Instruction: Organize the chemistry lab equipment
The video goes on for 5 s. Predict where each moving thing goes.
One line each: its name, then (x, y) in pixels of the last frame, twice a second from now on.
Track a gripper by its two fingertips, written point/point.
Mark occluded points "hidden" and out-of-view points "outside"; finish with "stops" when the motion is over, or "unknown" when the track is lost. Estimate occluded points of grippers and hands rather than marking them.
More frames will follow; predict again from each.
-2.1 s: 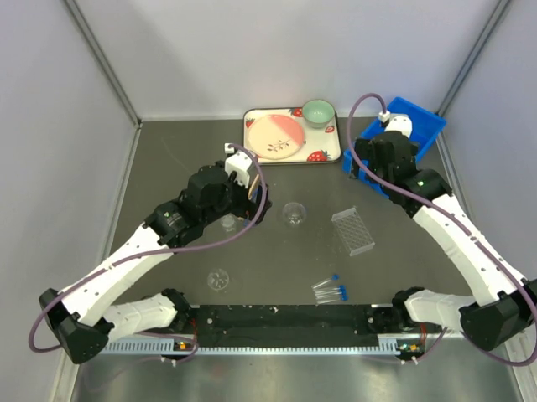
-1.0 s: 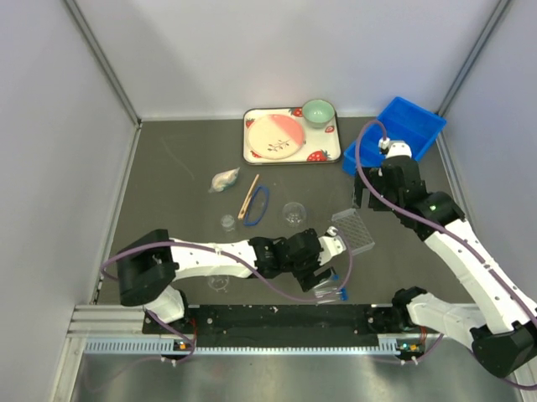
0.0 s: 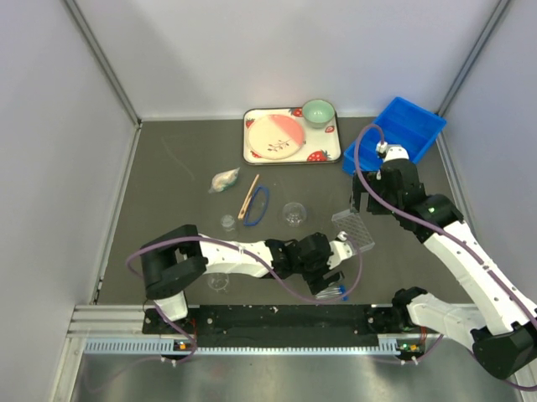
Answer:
blue-capped test tube: hidden hidden hidden hidden (325, 258) (319, 253) (310, 253) (308, 252) (307, 249) (308, 240) (308, 230)
robot's left gripper: (318, 261)/(328, 285) (319, 260)/(328, 280) (318, 264)/(324, 277) (317, 269)/(317, 271) (317, 266)/(317, 266) (311, 250)/(311, 250) (308, 254)/(308, 254) (308, 252)/(308, 252) (307, 248)/(307, 248) (306, 246)/(306, 246) (302, 237)/(302, 261)
robot's right gripper: (351, 200)/(383, 199) (351, 201)/(383, 200) (350, 201)/(382, 201) (348, 202)/(380, 201) (339, 207)/(369, 205) (328, 235)/(342, 223) (324, 245)/(327, 233) (314, 246)/(316, 236) (309, 244)/(310, 238) (306, 242)/(306, 241) (304, 235)/(306, 234)

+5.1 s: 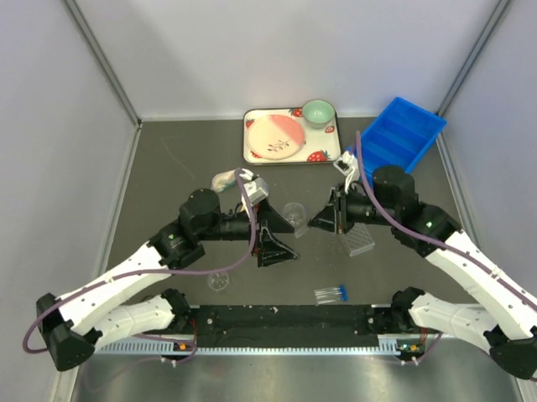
blue-capped test tube: (308, 228) (354, 199) (365, 205) hidden hidden hidden hidden hidden (356, 211) stops
robot's left gripper: (294, 230)/(299, 255) (259, 222)/(274, 245) (251, 227)/(268, 250) (250, 228)/(267, 251) (249, 228)/(266, 251) (249, 228)/(266, 250) (248, 228)/(265, 250) (251, 229)/(268, 252) (271, 236)/(287, 257) (297, 253)/(313, 276) (303, 256)/(319, 281)
robot's right gripper: (308, 222)/(309, 221) (360, 194)/(363, 194) (364, 203)/(367, 203) (358, 201)/(361, 202) (357, 205)/(360, 205) (356, 210)/(359, 210) (355, 210)/(359, 210) (347, 211)/(366, 212) (356, 190)/(378, 191) (363, 199)/(386, 200) (362, 207)/(384, 208)

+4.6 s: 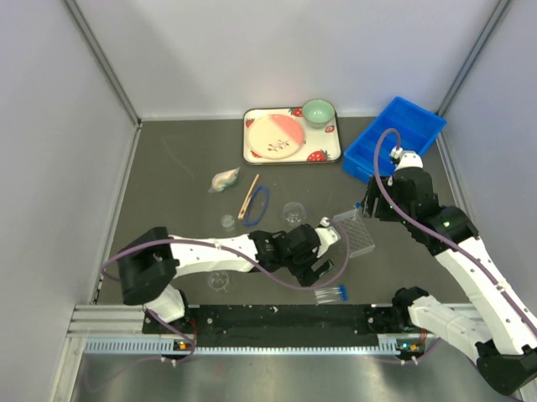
blue-capped test tube: (330, 290) (330, 290) (330, 290) (330, 290) (331, 291) (328, 280) (327, 269) (328, 265) hidden hidden hidden
blue-capped test tube: (331, 295) (331, 295) (331, 295) (331, 295) (332, 295) (333, 286) (332, 276) (329, 274) hidden hidden (327, 276)
robot's left gripper: (300, 255)/(316, 279) (305, 257)/(320, 282) (312, 265)/(325, 291) (313, 266)/(326, 292) (313, 266)/(325, 292) (313, 260)/(326, 285) (306, 250)/(322, 274) (304, 249)/(320, 271) (311, 256)/(324, 282) (319, 249)/(331, 275) (315, 239)/(327, 264)

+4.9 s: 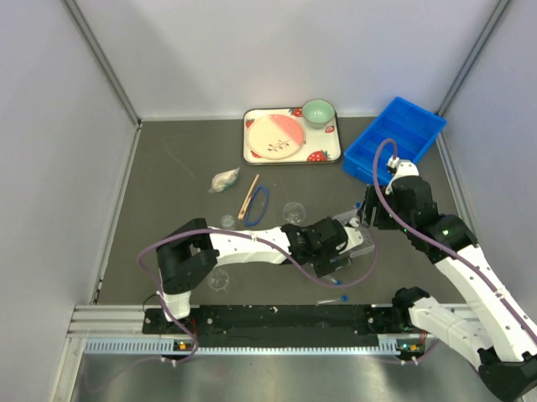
blue-capped test tube: hidden hidden hidden (325, 264) hidden (305, 244) (298, 252) (290, 250) stops
robot's left gripper: (315, 240)/(327, 265) (314, 241)/(325, 265) (318, 249)/(326, 264) (319, 259)/(322, 263) (307, 264)/(308, 265) (302, 247)/(302, 249) (295, 252)/(295, 254) (290, 249)/(290, 251) stops
robot's right gripper: (359, 212)/(381, 212) (359, 212)/(381, 213) (359, 212)/(381, 213) (358, 213)/(379, 213) (356, 213)/(378, 213) (335, 214)/(353, 210) (302, 231)/(311, 223) (294, 240)/(300, 232) (293, 244)/(297, 236) stops

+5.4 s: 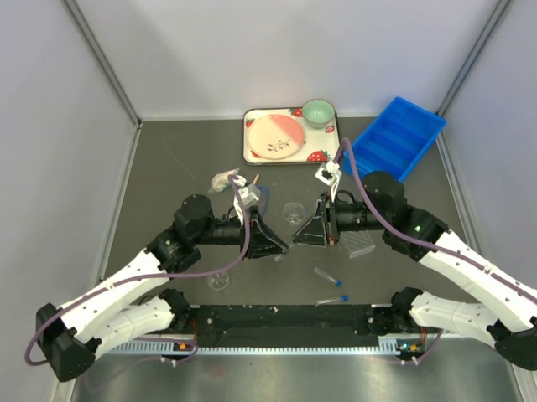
blue-capped test tube: (289, 250) (296, 236) (310, 219) (346, 218) (363, 218) (362, 218) hidden hidden hidden hidden hidden
robot's left gripper: (288, 248)/(288, 249) (286, 235)/(291, 256) (257, 211)/(277, 229) (243, 219)/(265, 236) stops
robot's right gripper: (291, 240)/(292, 238) (291, 237)/(292, 236) (314, 209)/(315, 209) (365, 208)/(367, 208) (373, 216)/(375, 216) (368, 211)/(369, 212) (362, 209)/(363, 209) (362, 209)/(364, 209) (363, 211)/(365, 211) (364, 213)/(366, 213) (363, 217)/(365, 217)

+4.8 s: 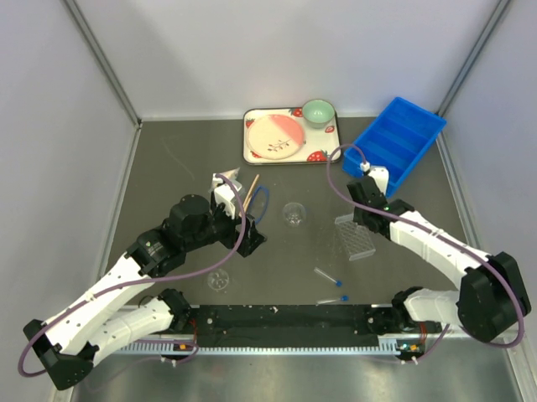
blue-capped test tube: (327, 276) (327, 276) (327, 276) (327, 276) (327, 276) (327, 276) (327, 276) (321, 275) (307, 270) (296, 255) (290, 248)
robot's left gripper: (244, 220)/(266, 237) (244, 220)/(266, 237) (248, 223)/(269, 241) (279, 248)/(296, 271) (305, 246)/(314, 274) (320, 259)/(322, 287) (330, 266)/(330, 287) (329, 276)/(329, 278) (309, 278)/(309, 278) (302, 249)/(302, 249) (293, 245)/(293, 245)
robot's right gripper: (364, 215)/(365, 215) (361, 216)/(366, 217) (360, 212)/(377, 214) (373, 201)/(392, 204) (370, 210)/(388, 212) (367, 214)/(385, 215) (367, 217)/(385, 218) (366, 218)/(383, 218) (365, 216)/(382, 216) (342, 206)/(356, 205) (297, 223)/(306, 219)

